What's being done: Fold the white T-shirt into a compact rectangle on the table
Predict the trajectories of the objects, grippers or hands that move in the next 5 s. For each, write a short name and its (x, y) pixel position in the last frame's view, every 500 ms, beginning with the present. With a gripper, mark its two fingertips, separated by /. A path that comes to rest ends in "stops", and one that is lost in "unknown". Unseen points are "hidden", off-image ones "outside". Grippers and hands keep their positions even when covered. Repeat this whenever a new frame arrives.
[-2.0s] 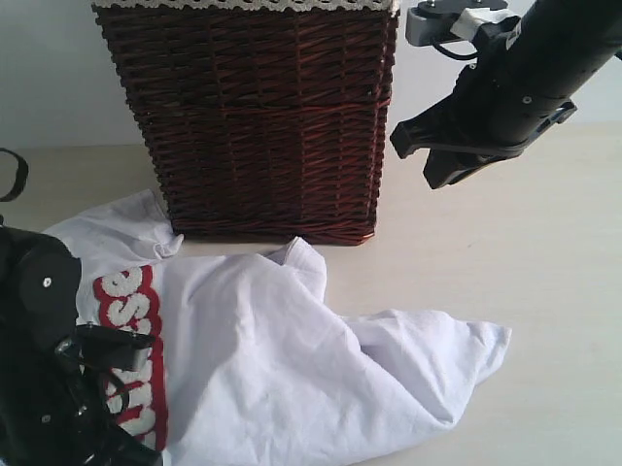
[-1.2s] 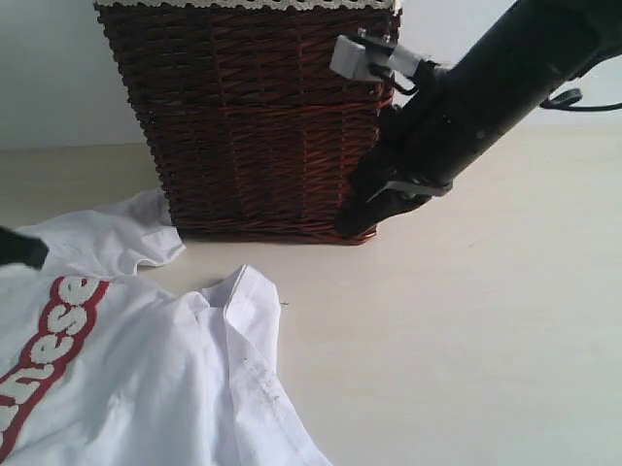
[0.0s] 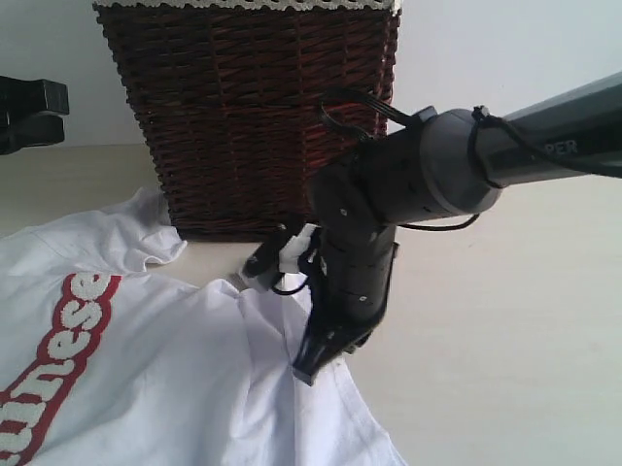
white T-shirt with red lettering: (157, 357) (157, 357) (163, 357) (195, 356) (213, 355) (210, 355) (209, 355) (209, 355) (209, 355) (209, 355) (214, 351)
robot's left gripper: (65, 133)/(66, 133) (67, 133)/(68, 132) (82, 171)/(83, 171) (124, 363)/(125, 363) (121, 369)/(122, 369) (115, 351)/(116, 351) (114, 341)/(115, 341) (115, 338)/(115, 338) (105, 355)/(106, 355) (99, 344)/(100, 344) (95, 363)/(95, 364)
robot's right gripper: (353, 349)/(353, 349) (334, 348)/(334, 348) (344, 379)/(345, 378) (393, 367)/(393, 366) (436, 440)/(436, 440) (324, 234)/(324, 233) (293, 273)/(312, 250) (333, 256)/(334, 255) (397, 248)/(397, 248) (316, 219)/(316, 218) (342, 253)/(342, 253)

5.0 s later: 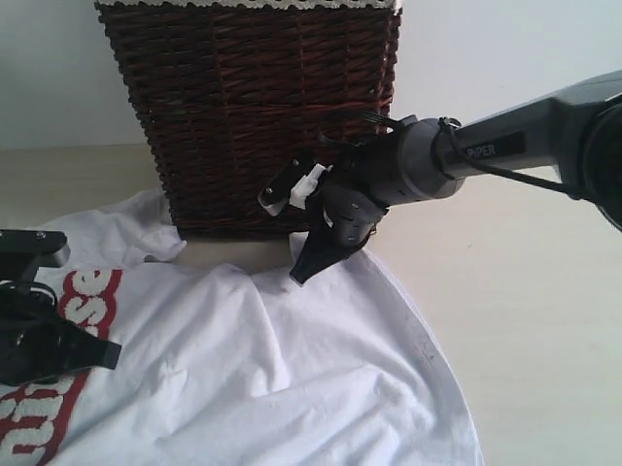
white T-shirt with red lettering: (214, 351) (231, 349) (231, 349) (231, 349) (231, 349) (230, 349) (227, 349) (224, 347) (224, 347) (229, 347) (255, 347)
robot's left gripper: (95, 363)/(95, 364) (87, 387)/(87, 387) (87, 386)/(87, 386) (82, 305)/(83, 305) (50, 259)/(50, 259) (57, 270)/(57, 270) (83, 329)/(84, 329) (96, 368)/(96, 368) (104, 315)/(105, 315) outside outside
robot's right gripper: (342, 253)/(342, 253) (426, 267)/(426, 267) (488, 261)/(488, 261) (346, 253)/(355, 240) outside/(336, 456) outside (328, 433)/(328, 428) (358, 399)/(368, 358) (390, 269)/(398, 261) (442, 352)/(446, 345) (480, 312)/(488, 291)

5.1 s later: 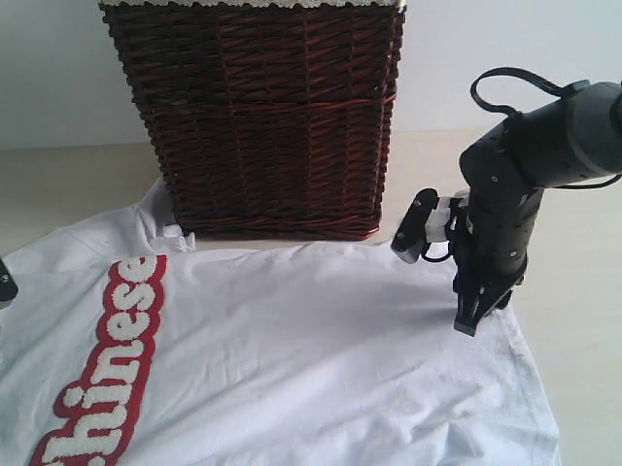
robot's right gripper: (477, 314)/(488, 287) (485, 305)/(500, 255) (541, 410)/(506, 322) (519, 393)/(495, 311) (519, 376)/(498, 296) (514, 380)/(494, 302) (512, 381)/(493, 303) (512, 382)/(493, 304) (512, 382)/(493, 304) (504, 385)/(496, 309) (462, 374)/(476, 306)

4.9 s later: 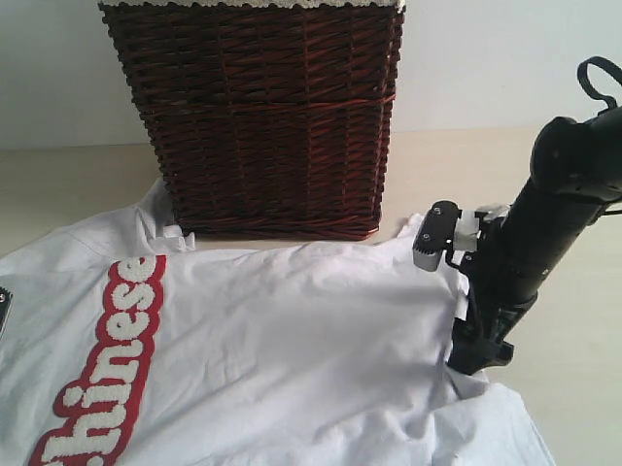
white T-shirt with red lettering: (248, 349) (260, 347) (260, 347) (260, 347) (260, 347) (260, 347) (260, 347) (260, 345) (260, 335) (274, 220) (273, 219)
robot's right gripper: (454, 374)/(472, 308) (519, 375)/(499, 297) (516, 376)/(489, 297) (518, 377)/(489, 297) (517, 377)/(489, 297) (514, 376)/(494, 297) (514, 374)/(501, 306) (514, 344)/(513, 341) (531, 276)/(530, 273) outside outside

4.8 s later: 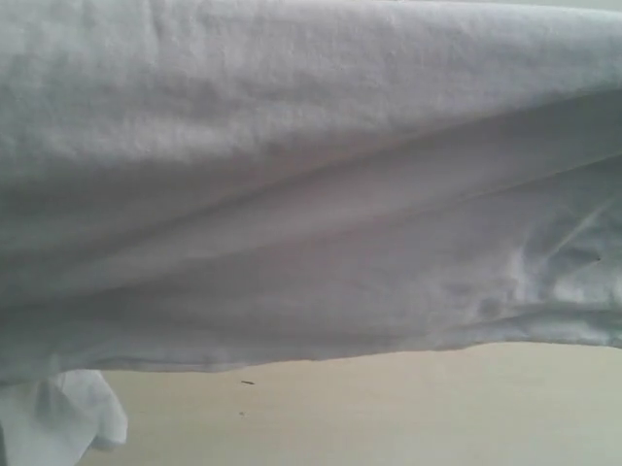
white T-shirt with red lettering: (287, 192) (253, 260) (226, 313) (228, 313) (228, 313) (228, 313) (228, 313) (230, 315) (238, 315) (263, 302) (267, 304)
robot's left gripper: outside outside outside outside outside/(19, 351) (3, 456)/outside (74, 440)/outside outside (66, 394)/(65, 400) (117, 247)/(118, 266) (159, 189)/(170, 228)
robot's right gripper: outside outside (515, 209)/(516, 199) (556, 212)/(591, 185) (568, 220)/(614, 199) (556, 241)/(604, 224) (538, 231)/(585, 215) (530, 224)/(576, 209) (530, 226)/(568, 214) stops

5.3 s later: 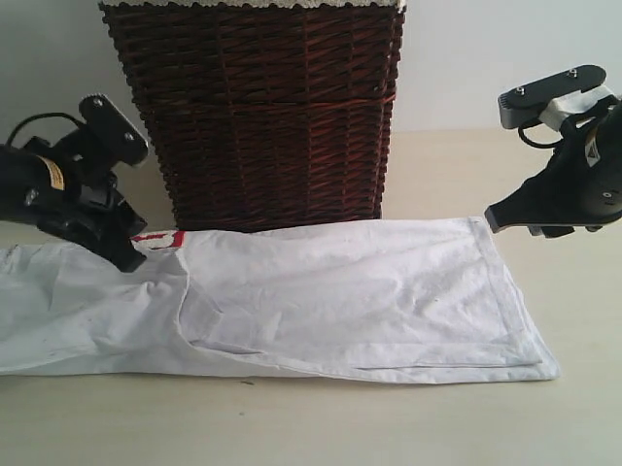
white T-shirt with red lettering: (267, 304) (267, 305) (267, 305) (267, 305) (267, 305) (275, 307) (231, 309) (245, 318) (321, 334) (355, 340) (358, 342)
robot's left gripper: (119, 201)/(144, 229) (175, 314)/(203, 339) (2, 248)/(51, 250) outside outside/(6, 305) (30, 341)/(63, 317) outside (69, 188)/(76, 187) (393, 260)/(401, 262) (444, 318)/(465, 332) (501, 396)/(502, 397)
robot's right gripper: (529, 229)/(567, 217) (505, 191)/(545, 182) (515, 200)/(554, 192) outside outside outside outside outside outside outside outside

